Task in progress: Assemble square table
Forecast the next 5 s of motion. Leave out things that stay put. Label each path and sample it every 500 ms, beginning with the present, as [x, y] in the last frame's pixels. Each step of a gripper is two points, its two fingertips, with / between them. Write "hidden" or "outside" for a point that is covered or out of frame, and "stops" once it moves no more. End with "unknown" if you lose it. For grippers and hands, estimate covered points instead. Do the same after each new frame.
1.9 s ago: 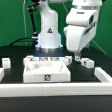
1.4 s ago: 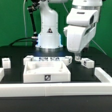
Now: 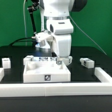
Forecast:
white square tabletop: [46, 72] [46, 72] [46, 72] [46, 72] [46, 72] [46, 72] [46, 72] [47, 72] [47, 72] [50, 73] [70, 74]
gripper: [59, 63]/[54, 57] [58, 64]/[54, 58] [50, 63]/[47, 57] [50, 63]/[47, 57] [48, 66]/[45, 59] [48, 67]/[45, 60] [47, 69]/[45, 63] [45, 67]/[45, 65] [45, 67]/[45, 66] [49, 67]/[48, 67] [66, 68]/[66, 67]

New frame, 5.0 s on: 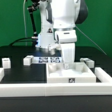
white square tabletop: [70, 74] [73, 75] [76, 77] [79, 79] stops
gripper: [66, 68]/[66, 67] [74, 72]/[74, 71] [75, 73]/[74, 71] [77, 73]/[74, 68] [78, 65]/[77, 61] [79, 63]/[78, 59] [80, 62]/[86, 58] [79, 62]/[90, 59] [84, 61]/[98, 58] [86, 62]/[100, 59] [85, 61]/[98, 57]

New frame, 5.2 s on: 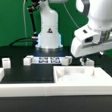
white table leg: [87, 63] [87, 63] [87, 63] [87, 63] [88, 63] [88, 63] [88, 62] [88, 59] [88, 55] [87, 52] [86, 50]
gripper: [86, 61]/[99, 58] [86, 61]/[99, 57] [85, 62]/[98, 59] [83, 63]/[96, 60] [82, 63]/[94, 60] [84, 63]/[93, 60] [86, 62]/[92, 61] [86, 55]/[91, 53] [86, 56]/[91, 54] [83, 50]/[89, 48] [82, 49]/[89, 48]

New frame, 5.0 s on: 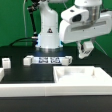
white table leg: [86, 50] [85, 49] [86, 51] [88, 53] [95, 58] [93, 59] [99, 60] [100, 64] [102, 67] [101, 69] [101, 69]
gripper: [82, 49]/[89, 48] [80, 47]/[87, 45] [81, 49]/[88, 48] [82, 51]/[88, 50] [91, 56]/[98, 55] [86, 58]/[94, 57] [97, 58]/[104, 57] [97, 62]/[104, 61] [97, 66]/[104, 64] [96, 67]/[103, 66] [95, 67]/[102, 66]

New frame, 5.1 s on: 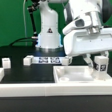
gripper: [95, 67]/[102, 66] [91, 68]/[106, 65] [92, 58]/[107, 56] [94, 60]/[109, 56] [94, 60]/[109, 54] [94, 62]/[109, 57] [92, 62]/[107, 57] [92, 65]/[108, 60] [95, 63]/[103, 61] [95, 63]/[104, 61] [95, 63]/[104, 62]

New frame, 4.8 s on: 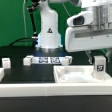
gripper: [95, 63]/[104, 62] [95, 63]/[104, 63] [97, 62]/[105, 63] [94, 61]/[109, 64] [91, 63]/[111, 62] [91, 64]/[111, 61] [93, 65]/[108, 61] [97, 64]/[104, 62] [96, 64]/[103, 62] [95, 64]/[104, 63] [95, 63]/[104, 64]

